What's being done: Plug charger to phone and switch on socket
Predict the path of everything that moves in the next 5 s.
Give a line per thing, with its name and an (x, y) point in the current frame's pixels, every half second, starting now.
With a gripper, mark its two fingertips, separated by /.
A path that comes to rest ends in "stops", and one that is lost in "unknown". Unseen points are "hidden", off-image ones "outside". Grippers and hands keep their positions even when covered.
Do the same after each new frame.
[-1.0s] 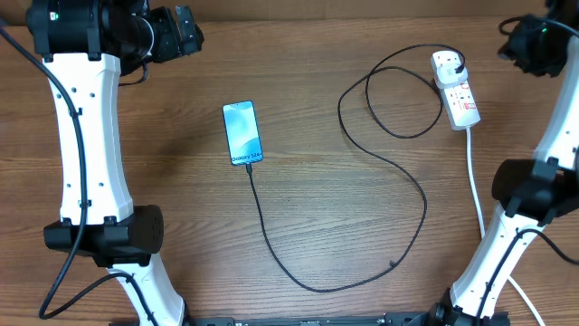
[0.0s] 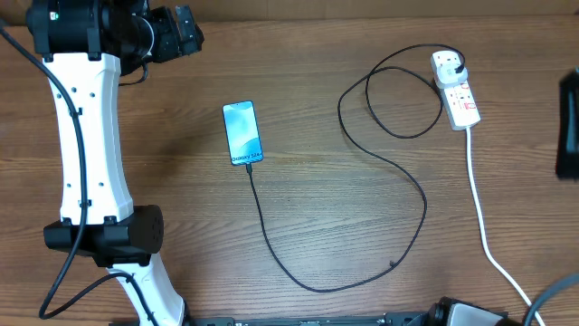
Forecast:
robot's left gripper: (150, 58)/(197, 39) (149, 58)/(197, 39) (149, 58)/(197, 39) (149, 58)/(197, 39) (149, 58)/(197, 39) (150, 58)/(197, 39) (150, 58)/(197, 39) (148, 58)/(198, 43) (145, 76)/(200, 76) (159, 154)/(211, 164) (162, 183)/(212, 190)
robot's right gripper: outside (570, 149)/outside (511, 145)/outside (445, 161)/(502, 157) (426, 177)/(477, 174) (418, 182)/(465, 179) stops

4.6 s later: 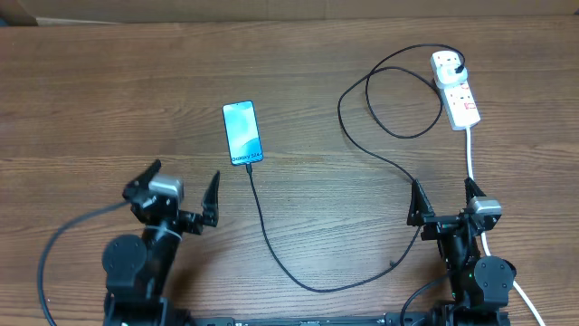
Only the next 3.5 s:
robot's left gripper: (161, 163)/(212, 172) (163, 186)/(213, 192) stops

